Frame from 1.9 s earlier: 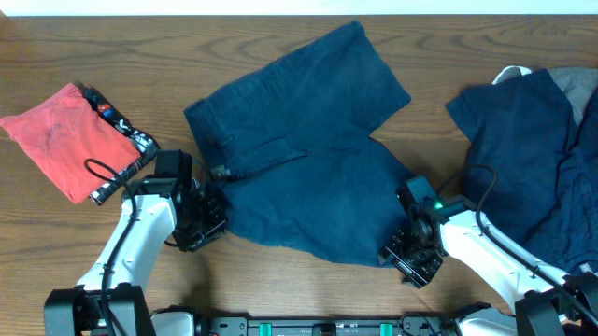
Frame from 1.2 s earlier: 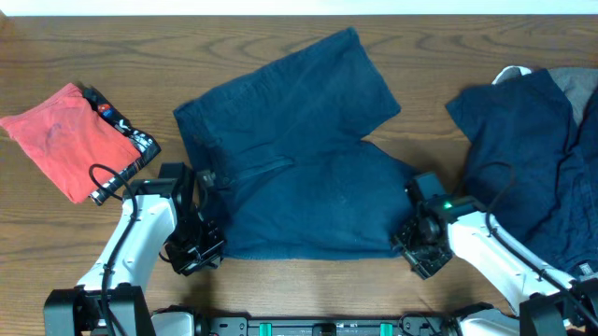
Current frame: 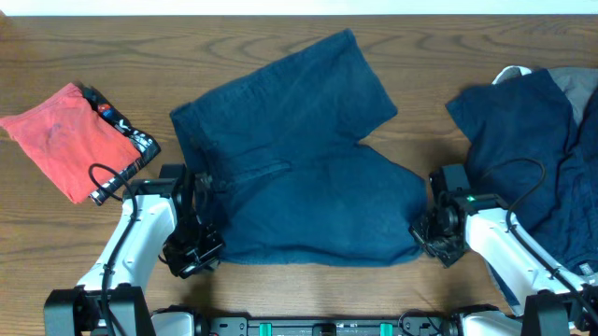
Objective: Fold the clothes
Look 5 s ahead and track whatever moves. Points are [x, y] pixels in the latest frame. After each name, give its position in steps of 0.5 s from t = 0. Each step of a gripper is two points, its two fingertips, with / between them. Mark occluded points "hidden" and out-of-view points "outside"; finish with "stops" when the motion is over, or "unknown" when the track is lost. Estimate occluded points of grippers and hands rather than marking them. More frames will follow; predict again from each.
navy blue shorts: [297, 161] [299, 161] [305, 146] [305, 135] [296, 135] [294, 133] [293, 133] [293, 133] [298, 136] [298, 145] [291, 164]
robot's left gripper: [216, 270]/[217, 269] [229, 270]/[230, 270] [218, 224]/[219, 224] [209, 202]/[210, 202] [207, 175]/[208, 174] [180, 156]/[187, 139] [198, 182]/[213, 154] [191, 190]/[216, 164] [188, 188]/[221, 168] [212, 181]/[213, 181] [207, 209]/[208, 209]
robot's right gripper: [424, 249]/[424, 249] [465, 201]/[465, 201] [479, 154]/[479, 154] [423, 86]/[423, 86] [379, 77]/[379, 77] [358, 50]/[383, 54] [363, 105]/[381, 106] [367, 128]/[388, 129] [392, 119]/[418, 122] [389, 125]/[407, 126] [336, 156]/[336, 156]

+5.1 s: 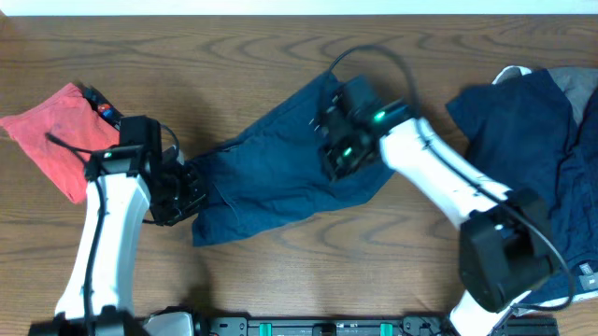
navy blue shorts: [290, 168] [285, 179] [280, 190] [285, 186] [298, 189] [310, 192] [311, 192] [306, 200] [305, 208] [313, 201] [315, 201]
robot's left gripper: [205, 205]/[206, 204] [210, 185]/[211, 185] [213, 170]/[214, 170] [229, 170]/[230, 170] [297, 169]/[298, 169] [308, 142]/[326, 139] [270, 115]/[288, 113] [247, 154]/[265, 151] [245, 220]/[263, 215] [241, 195]/[281, 184] [241, 202]/[280, 190]
robot's right gripper: [323, 171]/[323, 171] [254, 227]/[255, 226] [283, 189]/[290, 186] [356, 189]/[361, 188] [355, 191]/[359, 190] [372, 205]/[372, 205] [368, 149]/[375, 148] [341, 232]/[349, 231] [354, 184]/[363, 184] [358, 183]/[370, 184] [358, 184]/[370, 184]

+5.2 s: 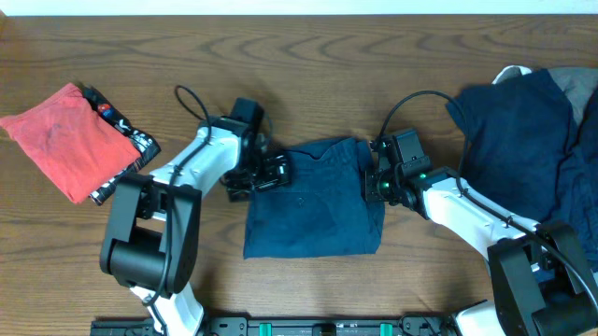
navy blue shorts: [316, 201] [328, 200] [201, 131] [72, 107] [75, 115] [72, 168] [65, 173] [60, 177] stops
robot's left gripper: [257, 196]/[292, 186] [292, 191]/[293, 191] [164, 117]/[166, 117] [55, 107]/[56, 106] [57, 120]/[58, 119] [37, 207]/[48, 181] [41, 181]/[54, 135] [197, 144]/[237, 133] [200, 194]/[247, 192] [165, 218]/[217, 215] [158, 227]/[212, 225]
robot's right gripper: [359, 185]/[370, 185] [359, 186]/[371, 186] [383, 171]/[397, 171] [385, 172]/[399, 172] [385, 174]/[400, 174] [385, 175]/[400, 175] [385, 176]/[402, 176] [369, 172]/[408, 171] [403, 179]/[445, 190] [440, 192]/[488, 203] [438, 220]/[486, 233]

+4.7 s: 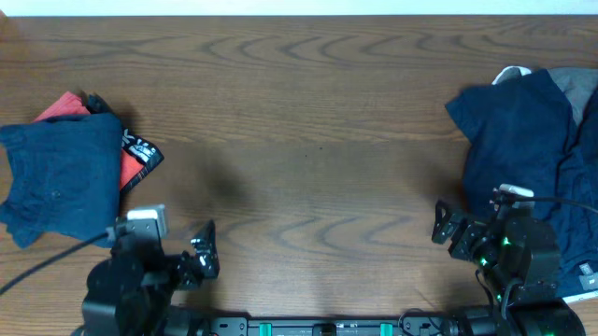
robot's left gripper: [160, 225]/[213, 222] [158, 227]/[212, 225] [158, 227]/[212, 225] [158, 227]/[212, 225] [158, 227]/[211, 225] [158, 227]/[211, 225] [158, 227]/[211, 225] [158, 227]/[211, 225] [155, 231]/[204, 222] [161, 195]/[208, 190] [163, 191]/[210, 188]
robot's right gripper: [439, 204]/[487, 216] [437, 221]/[486, 233] [440, 223]/[488, 236] [441, 203]/[490, 208] [427, 189]/[476, 186] stops

